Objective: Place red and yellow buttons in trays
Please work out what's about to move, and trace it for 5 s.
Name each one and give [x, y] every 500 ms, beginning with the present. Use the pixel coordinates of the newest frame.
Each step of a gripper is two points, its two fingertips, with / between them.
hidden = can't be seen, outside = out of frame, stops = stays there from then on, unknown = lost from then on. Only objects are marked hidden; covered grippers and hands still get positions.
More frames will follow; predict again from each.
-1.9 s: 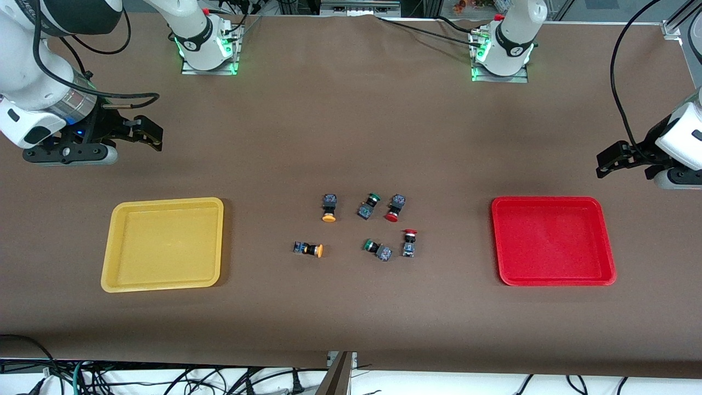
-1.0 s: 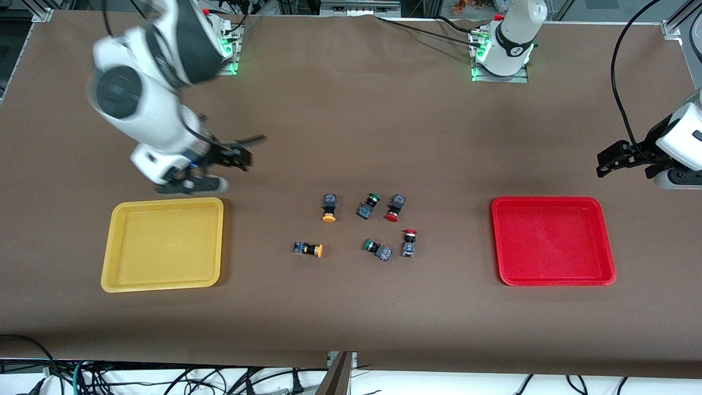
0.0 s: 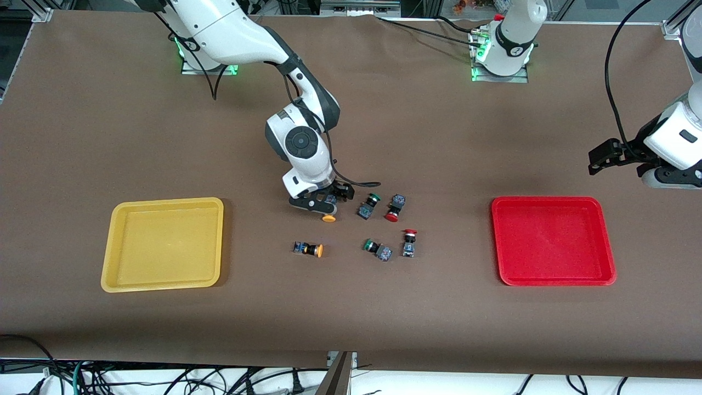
yellow push button: [329, 207] [329, 208] [329, 208] hidden hidden [184, 242] stops
robot's left gripper: [592, 170]/[636, 172] [591, 169]/[635, 171] [591, 169]/[635, 170] [590, 169]/[635, 170] [591, 172]/[636, 174] [590, 174]/[635, 175] [523, 182]/[562, 190] [445, 225]/[479, 229] [397, 242]/[427, 245] [394, 243]/[420, 247] [404, 248]/[415, 250]
robot's right gripper: [317, 192]/[344, 198] [322, 197]/[341, 200] [322, 200]/[334, 202] [251, 211]/[265, 210] [163, 227]/[178, 224] [171, 236]/[188, 231] [190, 241]/[220, 230] [261, 238]/[286, 218] [278, 251]/[297, 228] [294, 252]/[311, 228] [293, 255]/[310, 233]

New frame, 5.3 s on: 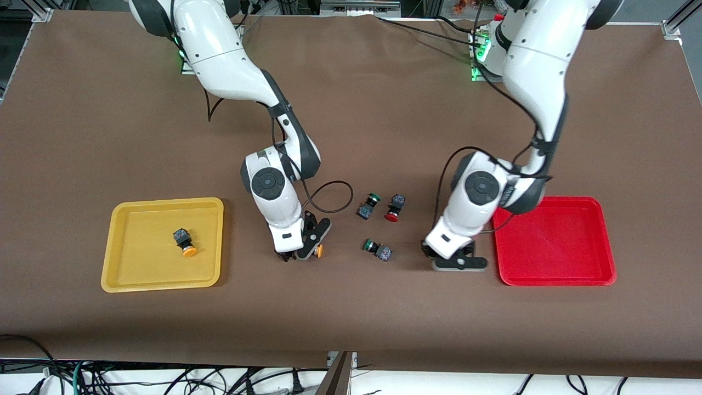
yellow push button: [308, 249] [297, 258] [236, 263] [202, 246] [199, 240] stops
red push button: [395, 207] [395, 207] [395, 207] [395, 207] [395, 207] [395, 207] [395, 207] [395, 208] [417, 218] hidden hidden
robot's left gripper: [432, 259]/[443, 259] [511, 252]/[523, 253] [545, 237]/[556, 239] [525, 240]/[545, 246] [467, 224]/[499, 232] [399, 192]/[428, 200] [385, 189]/[411, 200] [387, 195]/[409, 206] [401, 208]/[413, 213] [480, 222]/[494, 225] [572, 227]/[588, 230]
robot's right gripper: [293, 257]/[309, 236] [287, 256]/[294, 248] [229, 256]/[238, 249] [190, 238]/[200, 232] [191, 234]/[204, 229] [187, 232]/[218, 225] [185, 208]/[220, 205] [143, 167]/[183, 164] [132, 166]/[172, 163] [123, 162]/[164, 158] [103, 165]/[146, 162]

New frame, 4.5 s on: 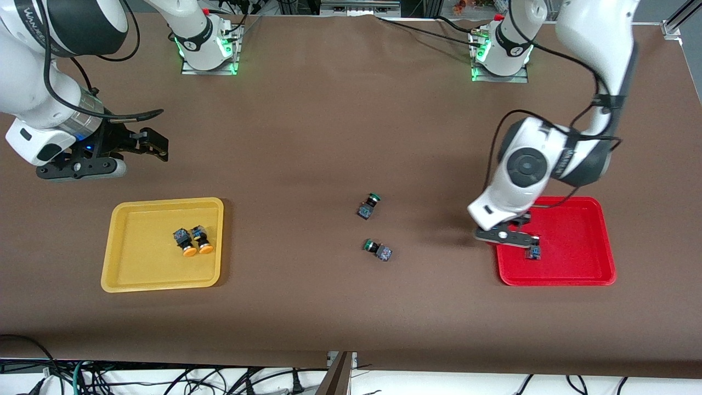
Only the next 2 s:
robot's left gripper: [488, 222]/[502, 224] [574, 227]/[589, 230] [559, 235]/[580, 239] [575, 233]/[614, 240] [625, 192]/[676, 197]
robot's right gripper: [123, 162]/[164, 158] [102, 165]/[145, 163] [100, 167]/[143, 165] [94, 169]/[138, 167] [94, 169]/[139, 167]

